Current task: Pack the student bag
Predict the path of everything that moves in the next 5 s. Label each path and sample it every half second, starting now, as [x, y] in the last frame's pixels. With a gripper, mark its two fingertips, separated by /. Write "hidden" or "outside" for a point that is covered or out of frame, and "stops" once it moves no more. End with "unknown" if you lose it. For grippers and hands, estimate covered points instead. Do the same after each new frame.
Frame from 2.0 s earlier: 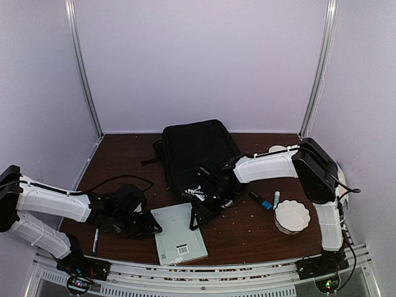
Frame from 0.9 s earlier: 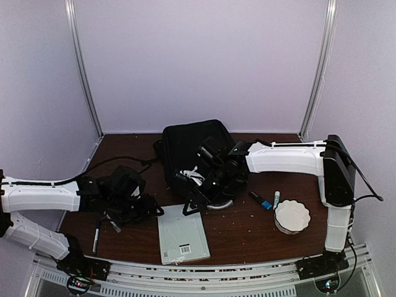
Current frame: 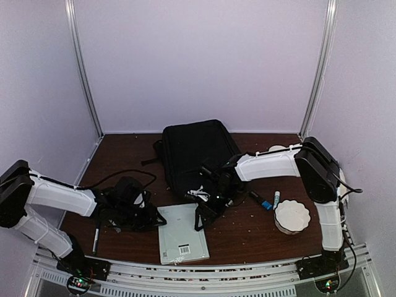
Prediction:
pale green wrapped notebook: [183, 234] [181, 230] [190, 227] [192, 228] [192, 228] [192, 229] [200, 220] [205, 205] [207, 185] [196, 205] [193, 206]
robot's left gripper: [161, 226]/[166, 223] [160, 227]/[164, 226] [170, 204]/[174, 203] [165, 204]/[176, 202] [173, 215]/[184, 213] [181, 224]/[187, 220] [188, 215]/[189, 213] [190, 208]/[191, 206] [196, 178]/[198, 178] [188, 196]/[189, 199] [185, 196]/[187, 199]
robot's right gripper: [196, 230]/[203, 225] [195, 233]/[203, 228] [182, 205]/[188, 200] [202, 209]/[210, 205] [215, 219]/[224, 213] [211, 225]/[217, 222] [212, 209]/[217, 210] [216, 195]/[221, 198] [234, 152]/[236, 144] [228, 180]/[222, 166] [213, 198]/[209, 190]

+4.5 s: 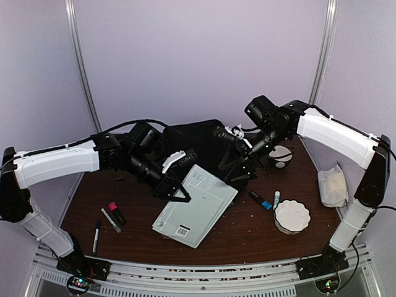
pale green wrapped notebook: [195, 207] [193, 205] [200, 194] [204, 192] [203, 194] [181, 186] [162, 168] [155, 171] [153, 177] [153, 181] [159, 198]
robot's left gripper: [188, 196]/[189, 199] [185, 196]/[186, 199] [184, 191]/[186, 198] [185, 200]/[186, 204] [186, 204]/[187, 206] [165, 200]/[167, 202] [150, 184]/[153, 184] [143, 188]/[146, 188] [142, 191]/[146, 192] [142, 196]/[145, 197] [141, 216]/[143, 216]
robot's right gripper: [227, 182]/[221, 168] [212, 198]/[209, 191] [216, 184]/[215, 182] [222, 179]/[221, 177] [224, 176]/[222, 174] [232, 165]/[231, 158] [228, 193]/[228, 181] [221, 195]/[220, 182] [220, 192]/[220, 189] [215, 171]/[215, 171] [204, 143]/[204, 143]

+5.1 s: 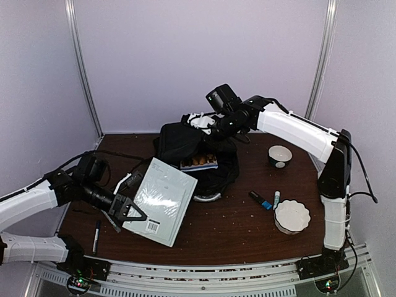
pale green wrapped notebook: [161, 202] [186, 203] [194, 194] [196, 182] [198, 179] [192, 182] [186, 188] [186, 193] [188, 198] stops
black backpack: [197, 158] [197, 158] [195, 159] [194, 161] [193, 164] [192, 165] [188, 166] [182, 169] [174, 173] stops
robot's left gripper: [145, 217]/[146, 217] [171, 219]/[172, 218] [186, 210]/[187, 208] [189, 197]/[190, 194] [190, 194]/[191, 191] [183, 196]/[188, 190] [172, 205]/[181, 201] [161, 210]/[173, 207] [157, 227]/[169, 232] [185, 231]/[192, 240] [169, 192]/[179, 207]
robot's right gripper: [203, 142]/[203, 142] [201, 140]/[201, 140] [198, 142]/[198, 142] [195, 152]/[195, 152] [195, 157]/[195, 157] [194, 158]/[194, 158] [192, 160]/[192, 160] [190, 161]/[190, 160] [189, 164]/[189, 164] stops

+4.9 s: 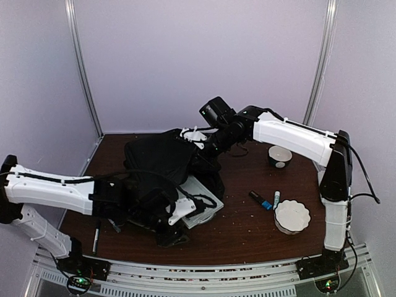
pale green wrapped notebook: [190, 198] [190, 198] [190, 198] [191, 199] [188, 201] [184, 197] [181, 193] [177, 185] [175, 183] [174, 182] [174, 180]
robot's left gripper: [183, 226]/[188, 239] [160, 180]/[171, 188] [163, 182]/[173, 187] [175, 187]/[175, 187] [167, 183]/[167, 183] [167, 179]/[167, 179] [166, 178]/[166, 178] stops
robot's right gripper: [191, 164]/[191, 164] [190, 165]/[190, 165] [190, 168]/[190, 168] [191, 172]/[191, 171] [211, 190]/[210, 177] [204, 221]/[198, 204] [199, 219]/[194, 204] [186, 196]/[185, 186] [187, 196]/[186, 185] [190, 206]/[187, 191] [185, 192]/[184, 184]

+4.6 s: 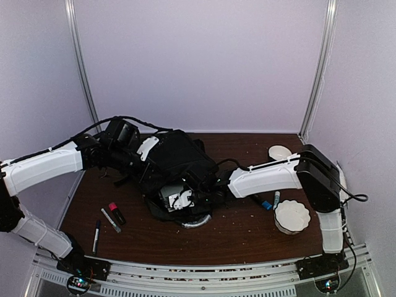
pale green wrapped notebook: [174, 182] [173, 179] [173, 176] [173, 173] hidden hidden hidden hidden hidden hidden hidden
white fabric pouch: [333, 187] [333, 187] [333, 187] [333, 187] [333, 187] [333, 187] [333, 187] [333, 188] [331, 187] [326, 182] [289, 167]
robot's left gripper: [164, 176]/[164, 176] [164, 176]/[164, 176] [163, 174]/[163, 174] [169, 183]/[169, 183] [176, 192]/[176, 192] stops
robot's right gripper: [190, 206]/[188, 193] [182, 188]/[182, 182] [190, 197]/[189, 183] [233, 204]/[232, 190] [301, 165]/[309, 158] [343, 171]/[354, 168] [342, 176]/[352, 174] [339, 183]/[349, 182] [339, 191]/[342, 191] [331, 175]/[332, 175] [297, 144]/[297, 144]

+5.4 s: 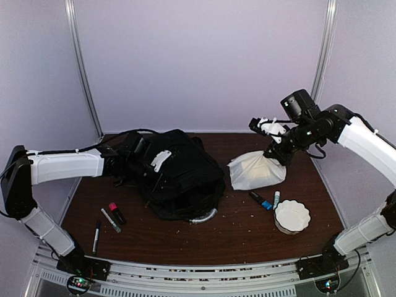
pale green wrapped notebook: hidden hidden hidden hidden hidden hidden [174, 168] [173, 167] [170, 169] hidden [170, 175]
white fabric pouch: [257, 170] [246, 203] [242, 215] [242, 214] [242, 214] [242, 211] [228, 206] [195, 194] [180, 187] hidden [174, 189]
robot's left gripper: [175, 188]/[175, 188] [176, 189]/[176, 189] [176, 189]/[176, 189] [176, 189]/[176, 189] [176, 189]/[176, 189] [176, 187]/[176, 187] [174, 173]/[174, 173] [171, 164]/[171, 164] [168, 164]/[168, 164] [167, 164]/[167, 164] [166, 168]/[166, 168]
robot's right gripper: [265, 154]/[266, 154] [251, 202]/[251, 202] [247, 214]/[248, 197] [243, 204]/[250, 192] [243, 212]/[248, 206] [243, 213]/[243, 213] [232, 202]/[232, 201] [201, 184]/[201, 184] [184, 181]/[184, 181] [173, 165]/[173, 164] [179, 182]/[178, 173]

